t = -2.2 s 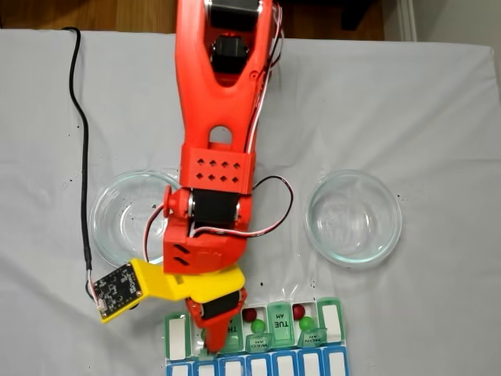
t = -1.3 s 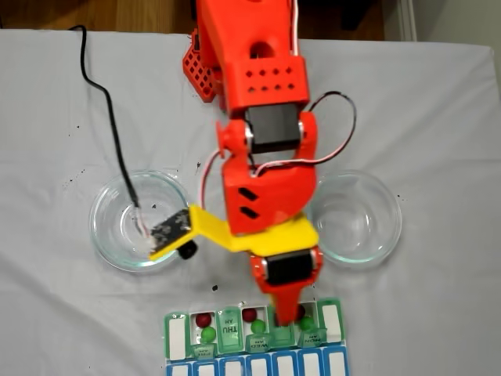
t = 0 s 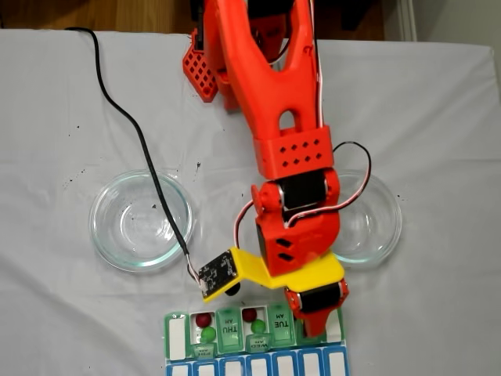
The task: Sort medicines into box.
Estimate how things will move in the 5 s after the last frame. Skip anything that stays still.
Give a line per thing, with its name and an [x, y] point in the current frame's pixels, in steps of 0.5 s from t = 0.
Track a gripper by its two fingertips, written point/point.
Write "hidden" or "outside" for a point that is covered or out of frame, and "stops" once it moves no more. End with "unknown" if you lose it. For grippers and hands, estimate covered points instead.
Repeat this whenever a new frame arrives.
green MON AM pillbox lid: [311, 332] [310, 330] [309, 327] [307, 323] stops
green WED AM pillbox lid: [259, 343] [259, 343] [259, 343] [259, 343] [259, 343] [259, 343] [259, 343] [259, 343] [259, 343] [257, 336] [255, 327]
gripper: [314, 334]/[314, 334] [302, 324]/[302, 324] [303, 313]/[303, 313] [312, 303]/[312, 303] [307, 296]/[307, 296] [297, 281]/[297, 281] [271, 337]/[271, 337] [261, 351]/[261, 351] [262, 347]/[262, 347] [245, 334]/[245, 334] [246, 308]/[246, 308]

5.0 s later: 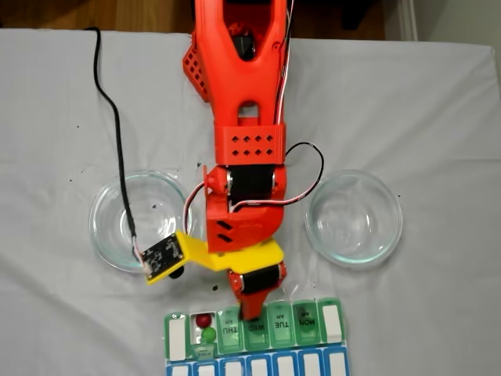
green FRI AM pillbox lid: [204, 351] [204, 351] [204, 351] [204, 351] [204, 351] [204, 343] [204, 335] stops
gripper: [245, 309]/[245, 309] [251, 300]/[251, 300] [211, 328]/[211, 328] [194, 366]/[194, 366] [209, 369]/[209, 369] [214, 359]/[214, 359] [204, 340]/[204, 340] [204, 321]/[204, 321] [198, 310]/[198, 311] [209, 297]/[209, 297] [210, 304]/[210, 304]

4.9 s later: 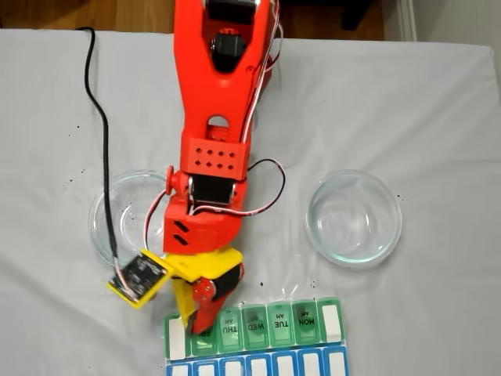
gripper: [210, 304]/[210, 304] [208, 283]/[208, 283] [206, 271]/[206, 271] [214, 311]/[214, 311] [219, 264]/[219, 264] [231, 195]/[231, 195] [234, 164]/[234, 164] stops

